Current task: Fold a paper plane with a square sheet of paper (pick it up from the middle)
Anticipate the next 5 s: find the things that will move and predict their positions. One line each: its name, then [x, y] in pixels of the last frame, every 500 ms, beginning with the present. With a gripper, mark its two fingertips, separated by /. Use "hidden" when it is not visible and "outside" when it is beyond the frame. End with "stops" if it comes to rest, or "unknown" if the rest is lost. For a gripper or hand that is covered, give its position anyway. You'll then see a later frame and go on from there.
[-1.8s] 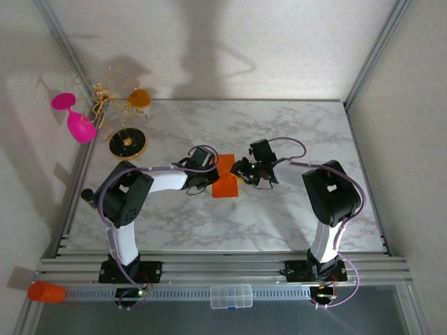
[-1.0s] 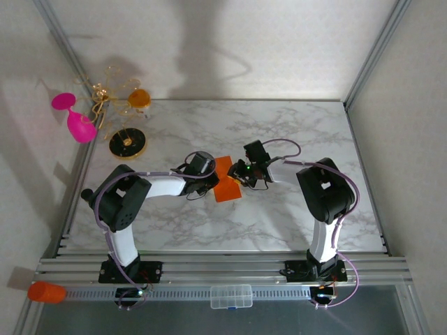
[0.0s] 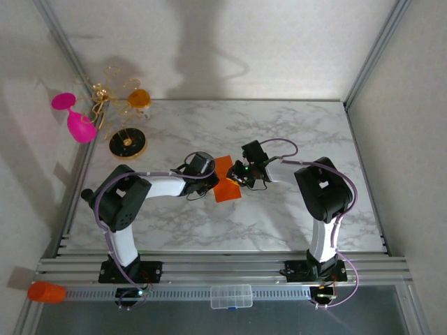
orange sheet of paper: [225, 179] [224, 170] [222, 161] [222, 158] [222, 159] [224, 157] [222, 154] [220, 155] [206, 147] [203, 153] [203, 163]
robot's left gripper: [215, 182]/[215, 182] [215, 182]/[215, 182] [196, 168]/[204, 160] [211, 166]/[219, 154] [214, 167]/[222, 156] [219, 167]/[225, 155] [220, 163]/[222, 157] [217, 161]/[218, 160] [204, 152]/[205, 152] [205, 168]/[206, 169] [196, 163]/[211, 159]
robot's right gripper: [228, 178]/[231, 181] [228, 180]/[229, 180] [231, 166]/[231, 166] [226, 155]/[226, 155] [228, 155]/[228, 155] [227, 153]/[227, 153] [228, 153]/[228, 154] [229, 155]/[230, 157] [244, 154]/[255, 160] [260, 153]/[274, 161] [255, 159]/[266, 166]

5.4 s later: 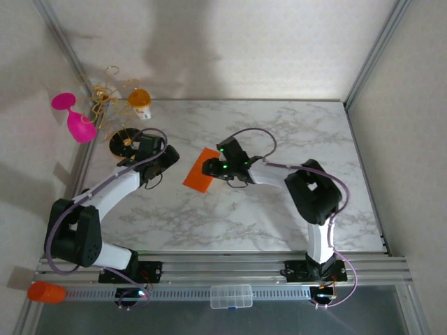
orange sheet of paper: [203, 170] [207, 171] [212, 172] [217, 172] [217, 171] [218, 169] stops
robot's left gripper: [157, 167]/[173, 155] [151, 169]/[169, 154] [160, 167]/[178, 153] [179, 177]/[198, 166] [185, 181]/[203, 170] [197, 184]/[211, 173] [205, 186]/[214, 179] [209, 189]/[214, 184] [211, 187]/[215, 184] [211, 181]/[214, 178] [210, 176]/[212, 174]
robot's right gripper: [204, 171]/[212, 173] [192, 181]/[200, 181] [210, 186]/[219, 183] [213, 175]/[222, 178] [219, 177]/[228, 178] [220, 170]/[228, 171] [223, 172]/[230, 174] stops

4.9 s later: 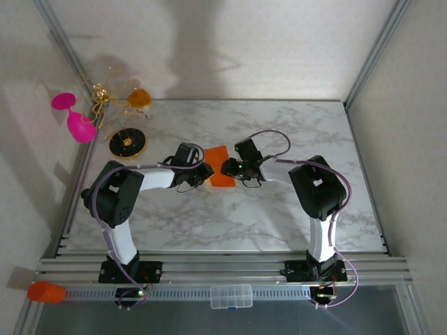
orange sheet of paper: [219, 167] [219, 167] [219, 166] [219, 167] [219, 167] [219, 167] [214, 175] [211, 181] [212, 184] stops
robot's left gripper: [210, 176]/[213, 174] [212, 175]/[212, 175] [213, 171]/[213, 171] [214, 172]/[214, 172] [215, 173]/[215, 173] [215, 173]/[215, 173] [199, 169]/[204, 163] [213, 173]/[216, 171] [214, 176]/[215, 176] stops
robot's right gripper: [223, 172]/[230, 174] [227, 173]/[239, 175] [228, 178]/[241, 171] [218, 190]/[228, 176] [217, 182]/[224, 173] [217, 182]/[219, 179] [216, 187]/[216, 187] [210, 198]/[211, 198] [211, 197]/[211, 196] [216, 191]/[216, 191] [217, 191]/[218, 191]

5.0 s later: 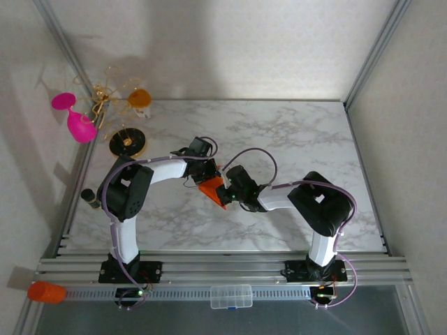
robot's left gripper: [214, 176]/[215, 176] [207, 173]/[208, 172] [205, 177]/[206, 177] [206, 176]/[206, 176] [203, 168]/[205, 167] [210, 184]/[211, 182] [211, 186]/[213, 184] [210, 188]/[211, 187] stops
robot's right gripper: [217, 191]/[218, 191] [218, 192]/[218, 191] [218, 190]/[218, 190] [217, 190]/[218, 190] [217, 190]/[218, 189] [217, 189]/[217, 189] [217, 189]/[217, 189] [217, 189]/[217, 189] [216, 188]/[217, 188] [216, 188]/[216, 188] [218, 179]/[222, 178]

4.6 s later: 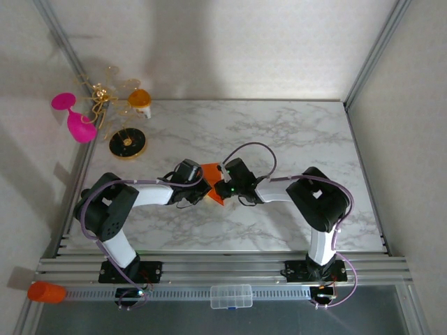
robot's right gripper: [217, 188]/[219, 187] [218, 182]/[220, 182] [215, 199]/[215, 199] [216, 199]/[216, 199] [216, 199]/[216, 199] [214, 198]/[214, 198] [216, 201]/[216, 201] [217, 202]/[217, 202] [225, 206]/[225, 206] [217, 195]/[217, 195] [218, 196]/[218, 196]

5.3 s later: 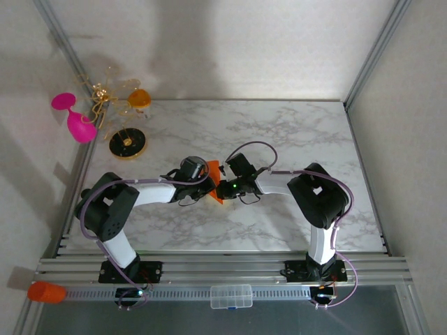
robot's left gripper: [212, 187]/[213, 187] [208, 188]/[209, 187] [196, 182]/[197, 181] [189, 172]/[191, 170] [205, 183]/[206, 183] [206, 183]/[206, 182] [206, 182]/[206, 182] [205, 182]/[206, 181] [201, 168]/[207, 162] [183, 178]/[193, 167] [189, 180]/[199, 169]
robot's right gripper: [218, 196]/[218, 196] [218, 195]/[218, 195] [218, 194]/[218, 194] [218, 194]/[218, 194] [220, 194]/[220, 194] [215, 190]/[215, 190] [215, 195]/[216, 195] [226, 205]/[226, 205] [221, 180]/[225, 180] [214, 175]/[218, 175] [217, 183]/[221, 183]

